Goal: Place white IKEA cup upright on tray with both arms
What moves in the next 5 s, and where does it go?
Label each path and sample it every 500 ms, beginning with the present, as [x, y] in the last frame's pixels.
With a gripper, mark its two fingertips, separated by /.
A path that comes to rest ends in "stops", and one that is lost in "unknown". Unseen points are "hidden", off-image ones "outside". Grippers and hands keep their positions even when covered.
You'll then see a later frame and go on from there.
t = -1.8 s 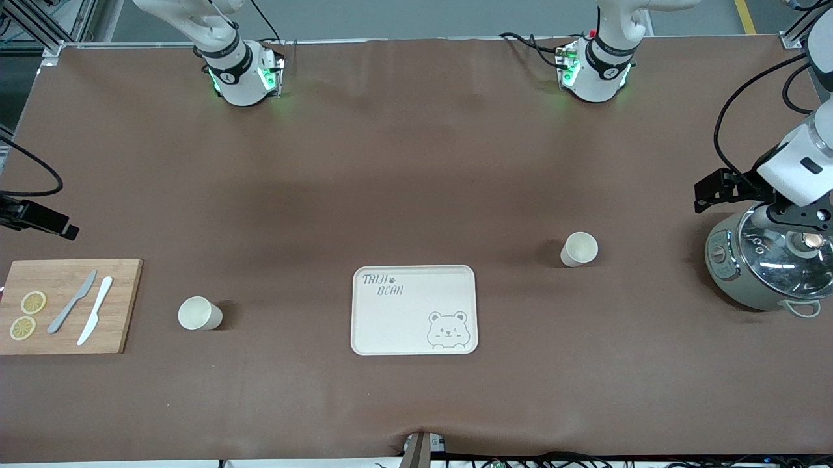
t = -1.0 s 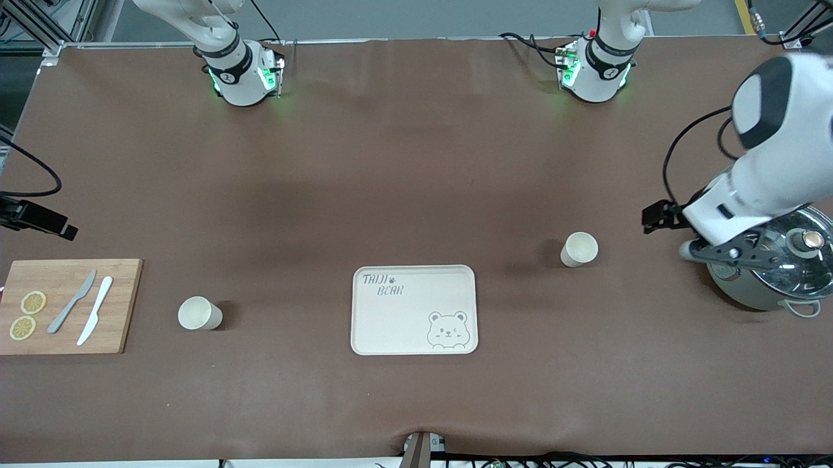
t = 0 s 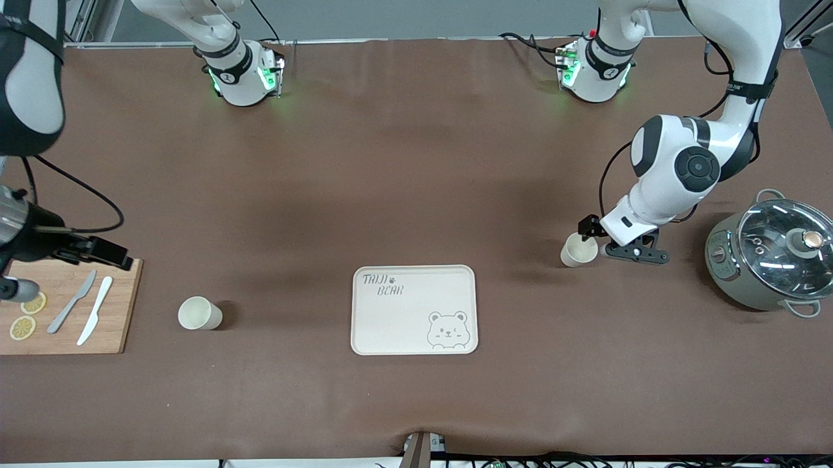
white cup: [579, 250] [579, 250] [579, 250] [579, 252] [577, 255] [557, 269] [496, 281] [456, 289] [447, 292] stops
robot's left gripper: [584, 239]/[621, 244] [582, 242]/[618, 247] [577, 246]/[611, 251] [582, 249]/[601, 252] [588, 261]/[590, 261] [569, 273]/[571, 273] [501, 284]/[503, 284] [465, 293]/[467, 292] [457, 293]/[459, 293] [447, 297]/[465, 293] [458, 291]/[495, 280]
robot's right gripper: [82, 259]/[129, 264] [145, 292]/[187, 294] [130, 316]/[171, 312] [142, 325]/[181, 321] [150, 324]/[187, 317] [150, 323]/[186, 316] [159, 323]/[194, 316] [163, 325]/[197, 318] [163, 326]/[198, 319] [163, 327]/[197, 319] [178, 326]/[195, 322]

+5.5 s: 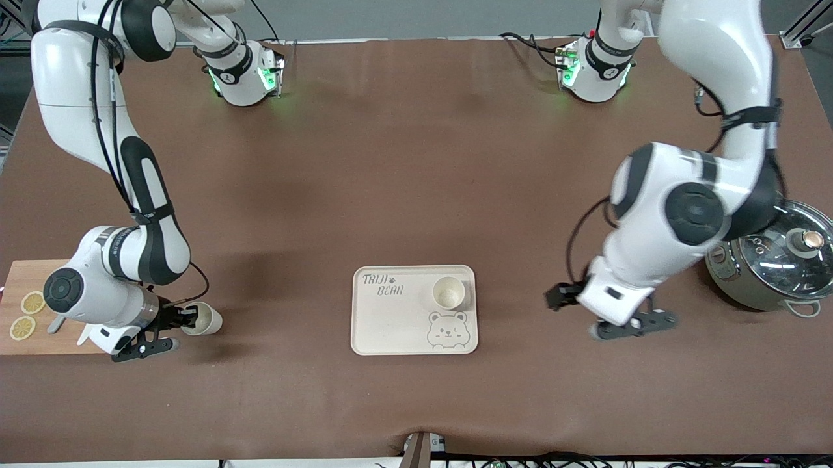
white cup: [200, 319] [222, 316] [243, 314] [277, 309] [326, 300] [376, 291] [393, 292] [390, 295] [386, 299] stops
robot's left gripper: [554, 306]/[597, 299] [618, 318]/[662, 318] [668, 264]/[721, 266] [699, 188]/[755, 194] [701, 193]/[756, 198] [720, 197]/[775, 202] [716, 212]/[771, 217] [714, 211]/[769, 217] stops
robot's right gripper: [190, 324]/[192, 324] [194, 323]/[196, 322] [209, 317]/[211, 317] [278, 305]/[280, 305] [337, 289]/[339, 290] [367, 290]/[369, 290] [383, 292]/[385, 293] [377, 296]/[378, 297] [374, 299]/[375, 299] [361, 296]/[386, 302] [339, 270]/[377, 279]

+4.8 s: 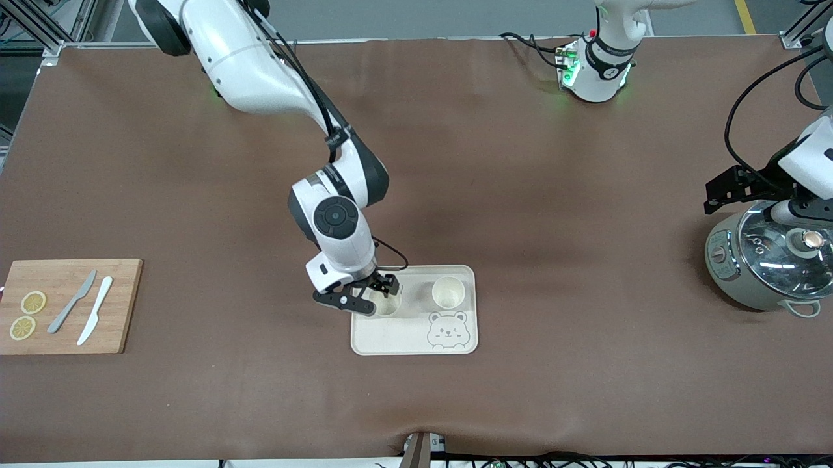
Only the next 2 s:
robot's left gripper: [709, 210]/[763, 217] [708, 210]/[762, 216] [703, 205]/[758, 212] [699, 204]/[754, 212] [690, 203]/[744, 212]
robot's right gripper: [349, 284]/[385, 292] [303, 218]/[347, 229] [183, 155]/[232, 161] [45, 170]/[95, 171] [42, 173]/[93, 172]

